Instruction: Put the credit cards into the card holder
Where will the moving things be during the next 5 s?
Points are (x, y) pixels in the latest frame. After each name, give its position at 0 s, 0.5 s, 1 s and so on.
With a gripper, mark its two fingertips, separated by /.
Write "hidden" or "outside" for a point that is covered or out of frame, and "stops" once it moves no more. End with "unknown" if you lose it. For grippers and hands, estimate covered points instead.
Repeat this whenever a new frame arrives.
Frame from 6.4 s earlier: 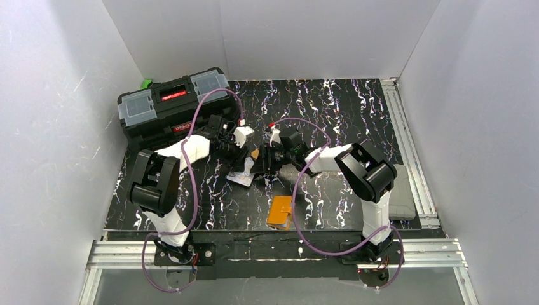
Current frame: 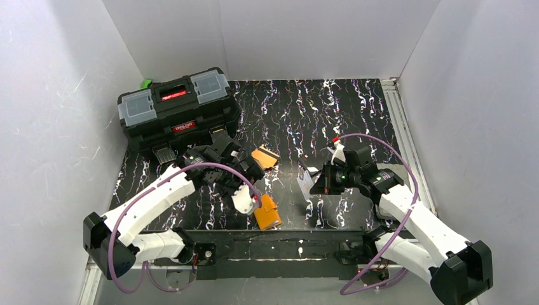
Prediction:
orange card holder: (267, 213) (269, 210) (272, 207) (275, 204) (277, 201) (280, 198) (282, 195) (283, 194) (282, 196) (281, 198) (279, 200)
silver credit card: (304, 184) (303, 186) (302, 188) (301, 191) (300, 193) (299, 196) (298, 198) (297, 200) hidden hidden hidden
robot's left gripper: (261, 171)/(244, 190) (266, 195)/(248, 212) (272, 201)/(252, 216) (277, 197)/(256, 211) (274, 204)/(260, 212) (276, 199)/(267, 205) (282, 192)/(277, 196) (281, 195)/(276, 198) stops
robot's right gripper: (311, 191)/(311, 191) (312, 190)/(312, 190) (312, 190)/(312, 190) (313, 193)/(313, 193) (313, 196)/(313, 196) (310, 197)/(310, 197) (304, 203)/(304, 203) (306, 204)/(306, 204) (307, 203)/(307, 203) (304, 207)/(304, 207) (303, 209)/(303, 209)

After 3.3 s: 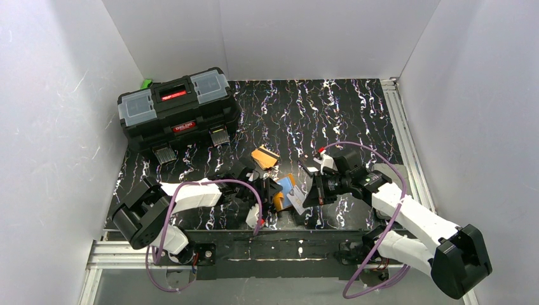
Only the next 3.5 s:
orange card holder: (284, 193) (282, 195) (281, 197) (280, 199) (278, 202) (277, 204) (276, 206) (275, 207)
robot's left gripper: (282, 191)/(278, 195) (280, 195)/(276, 198) (279, 196)/(276, 198) (279, 196)/(276, 199) (280, 195)/(277, 198) (281, 196)/(278, 198) (285, 188)/(275, 200) (272, 174)/(264, 195)
robot's right gripper: (303, 204)/(303, 204) (307, 203)/(307, 203) (306, 204)/(306, 204) (304, 207)/(304, 207) (303, 208)/(303, 208) (294, 204)/(294, 204) (289, 207)/(289, 207) (280, 205)/(280, 205)

